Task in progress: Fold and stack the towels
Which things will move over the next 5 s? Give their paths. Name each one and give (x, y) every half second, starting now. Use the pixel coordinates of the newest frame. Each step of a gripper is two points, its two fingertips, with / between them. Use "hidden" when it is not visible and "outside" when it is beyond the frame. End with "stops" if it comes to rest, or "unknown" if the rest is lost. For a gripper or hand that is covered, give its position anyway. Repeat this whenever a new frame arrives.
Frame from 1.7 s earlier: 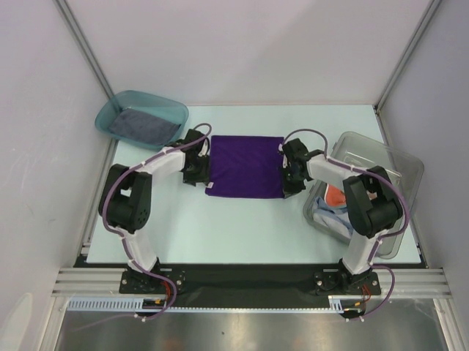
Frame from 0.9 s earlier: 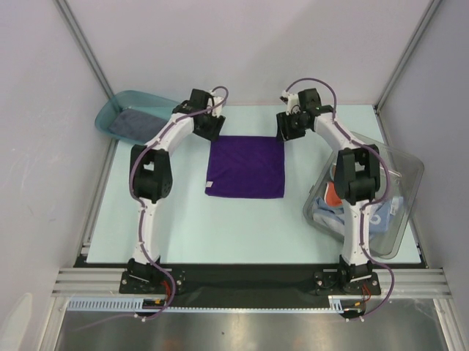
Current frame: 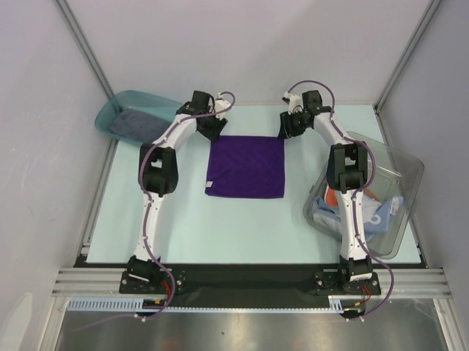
purple towel: (245, 167) (245, 166) (245, 166) (245, 165) (244, 164) (244, 167) (243, 172) (243, 176) stops
robot's left gripper: (209, 132)/(218, 139) (214, 136)/(217, 139) (215, 136)/(215, 136) (212, 131)/(212, 131) (210, 132)/(210, 132) (211, 139)/(211, 139) (210, 152)/(210, 152) (208, 167)/(208, 167) (207, 180)/(209, 181) (198, 177)/(206, 179) (197, 195)/(207, 194)
robot's right gripper: (279, 138)/(285, 136) (280, 139)/(284, 138) (281, 137)/(281, 137) (282, 131)/(282, 131) (283, 135)/(283, 135) (283, 141)/(283, 141) (282, 153)/(282, 153) (282, 170)/(282, 170) (280, 181)/(280, 181) (285, 180)/(289, 179) (283, 180)/(291, 180)

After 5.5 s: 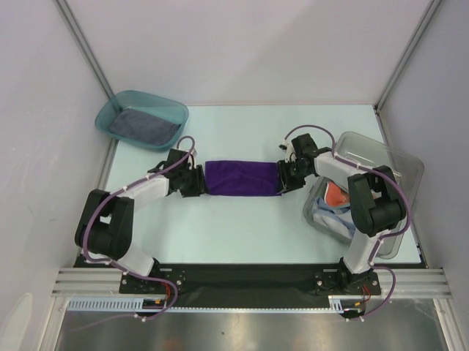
robot's left gripper: (200, 194)/(209, 192) (206, 192)/(206, 192) (196, 193)/(205, 191) (202, 174)/(211, 173) (205, 186)/(213, 184) (204, 184)/(215, 181) (211, 162)/(221, 160) (209, 162)/(219, 160) (195, 155)/(210, 153) (193, 180)/(208, 178) (201, 177)/(211, 175)
robot's right gripper: (277, 192)/(283, 191) (280, 192)/(280, 192) (278, 197)/(284, 196) (276, 167)/(281, 167) (281, 172)/(281, 172) (281, 168)/(285, 168) (276, 175)/(276, 175) (278, 196)/(278, 196) (269, 184)/(281, 183) (265, 173)/(285, 171) (265, 174)/(285, 172)

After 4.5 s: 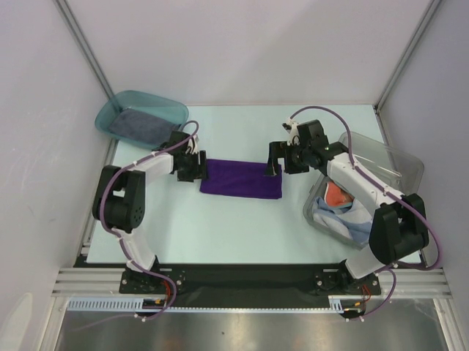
purple towel: (241, 179) (241, 179) (241, 179) (233, 177) (218, 169) (198, 150) (180, 136) (167, 129) (160, 127) (150, 127) (144, 127)
robot's left gripper: (194, 181)/(208, 179) (201, 177)/(211, 175) (209, 177)/(209, 177) (200, 171)/(200, 171) (187, 153)/(187, 153) (173, 127)/(173, 127) (147, 110)/(147, 110) (130, 108)/(130, 108) (125, 112)/(125, 112) (118, 110)/(118, 110) (110, 111)/(131, 113)
robot's right gripper: (265, 173)/(285, 171) (265, 175)/(285, 172) (266, 177)/(286, 174) (267, 176)/(287, 174) (269, 173)/(289, 172) (271, 171)/(292, 170) (273, 171)/(293, 170) (274, 170)/(294, 169) (275, 168)/(296, 167) stops

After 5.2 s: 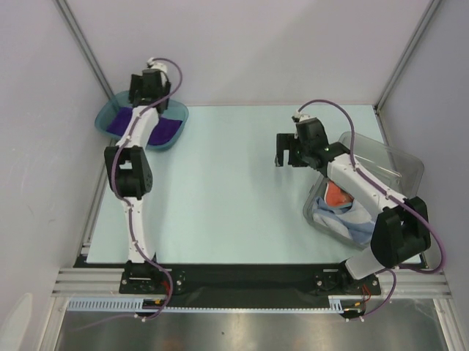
orange and brown bear towel: (349, 187) (349, 187) (349, 187) (348, 186) (348, 182) (349, 182) (352, 174) (327, 149) (265, 154) (248, 192) (248, 192)
robot's left gripper: (134, 97)/(157, 101) (192, 104)/(216, 107) (222, 156)/(243, 164) (223, 158)/(244, 166) (224, 158)/(244, 166) (225, 160)/(245, 168) (224, 160)/(244, 167) (209, 147)/(232, 154) (189, 150)/(214, 156) (196, 174)/(215, 171) (213, 153)/(229, 151)
robot's right gripper: (277, 160)/(301, 160) (349, 149)/(371, 164) (352, 175)/(364, 191) (341, 183)/(348, 192) (354, 165)/(354, 165) (332, 178)/(343, 180) (359, 158)/(359, 158) (337, 93)/(337, 93) (262, 130)/(262, 130) (258, 159)/(259, 160) (266, 160)/(275, 162)

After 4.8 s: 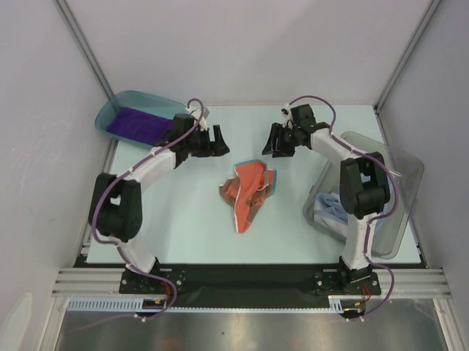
orange and brown bear towel: (248, 192) (248, 192) (250, 191) (251, 191) (252, 191) (252, 189) (244, 161) (214, 172) (213, 196) (214, 208) (214, 208)
robot's left gripper: (210, 151)/(228, 150) (217, 159)/(233, 158) (225, 163)/(240, 161) (233, 164)/(246, 163) (241, 166)/(250, 165) (251, 167)/(251, 167) (218, 115)/(218, 115) (198, 137)/(198, 137) (194, 187)/(194, 187) (184, 195)/(184, 195) (186, 193)/(186, 193)
robot's right gripper: (263, 154)/(272, 156) (263, 181)/(272, 182) (281, 181)/(281, 181) (284, 181)/(284, 181) (284, 180)/(284, 180) (284, 180)/(284, 180) (284, 127)/(284, 127) (298, 125)/(301, 123) (242, 190)/(247, 183) (229, 208)/(234, 200) (233, 200)/(233, 200)

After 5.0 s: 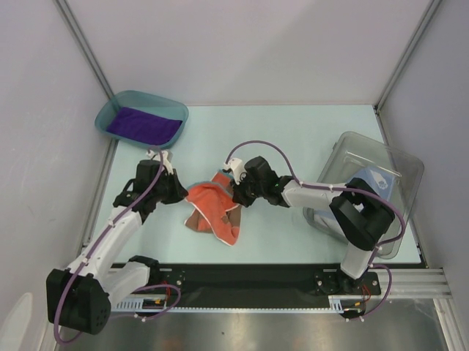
orange and brown bear towel: (214, 208) (221, 180) (238, 189) (254, 186) (245, 156) (245, 169) (245, 174) stops
robot's left gripper: (186, 193)/(186, 193) (183, 150)/(183, 150) (178, 146)/(178, 146) (207, 108)/(207, 108) (217, 96)/(217, 96) (213, 137)/(213, 137) (213, 160)/(213, 160) (215, 180)/(215, 180) (215, 182)/(215, 182) (216, 187)/(216, 187) (212, 196)/(215, 196)
robot's right gripper: (233, 200)/(233, 200) (264, 160)/(264, 160) (287, 149)/(287, 149) (283, 105)/(283, 105) (275, 106)/(275, 106) (272, 139)/(272, 139) (274, 160)/(274, 160) (276, 177)/(276, 177) (276, 180)/(276, 180) (277, 186)/(277, 186) (279, 196)/(283, 193)

